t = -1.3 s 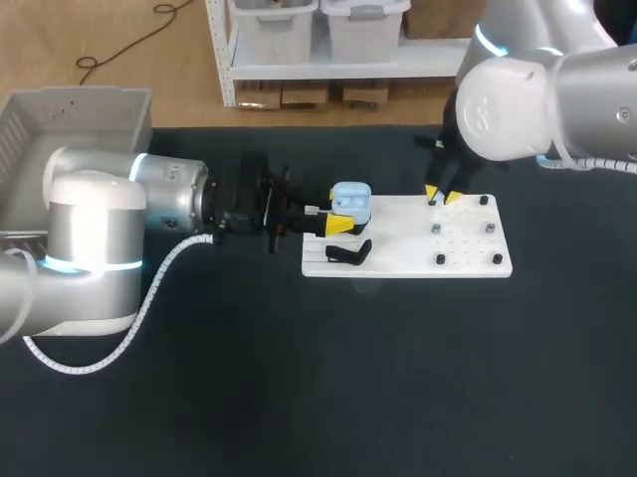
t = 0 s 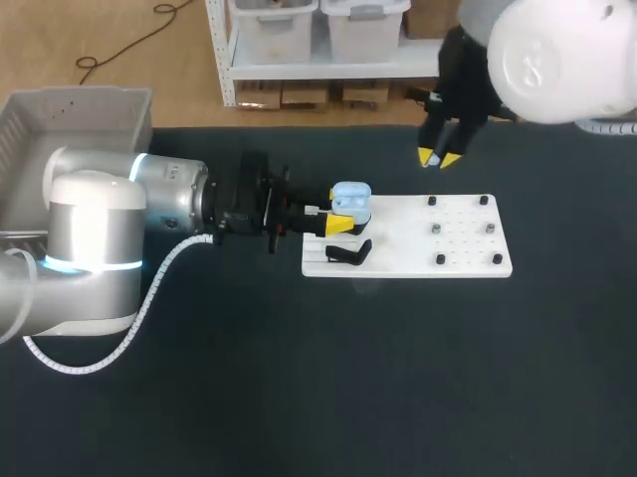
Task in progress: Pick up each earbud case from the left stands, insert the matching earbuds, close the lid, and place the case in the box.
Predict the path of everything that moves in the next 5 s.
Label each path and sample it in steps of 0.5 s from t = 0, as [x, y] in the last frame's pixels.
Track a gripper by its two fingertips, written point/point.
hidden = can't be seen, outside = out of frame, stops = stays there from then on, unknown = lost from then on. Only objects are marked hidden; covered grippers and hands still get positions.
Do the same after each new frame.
light blue earbud: [433, 161] [413, 167] [392, 172] [373, 178] [360, 183] [352, 187] [349, 191] [349, 194] [348, 196] [345, 197] [344, 201]
robot's right gripper: [427, 163]/[438, 165] [386, 178]/[399, 179] [382, 174]/[395, 175] [364, 182]/[377, 180] [350, 188]/[362, 186] [346, 193]/[357, 191] [343, 193]/[354, 191] [343, 197]/[354, 196] [342, 200]/[353, 198] [339, 200]/[351, 198] [336, 202]/[349, 200]

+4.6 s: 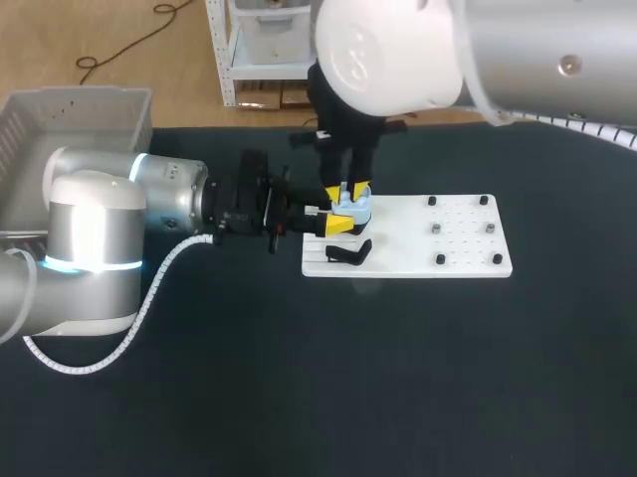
light blue earbud case: [351, 204] [351, 204] [351, 204] [351, 204] [351, 204] [347, 200] [340, 194] [292, 179] [216, 158] [143, 141] [79, 139]
robot's left gripper: [354, 206]/[353, 219] [354, 206]/[353, 219] [354, 206]/[353, 219] [354, 206]/[353, 219] [354, 206]/[353, 219] [354, 206]/[353, 219] [354, 206]/[352, 219] [310, 173]/[310, 186] [236, 146]/[240, 157] [125, 145]/[134, 155] [26, 146]/[36, 154]
robot's right gripper: [339, 201]/[350, 199] [331, 202]/[351, 198] [333, 165]/[398, 161] [358, 157]/[422, 161] [359, 179]/[421, 182] [353, 193]/[417, 194] [359, 160]/[425, 159] [397, 175]/[464, 174] [402, 177]/[469, 177] stops

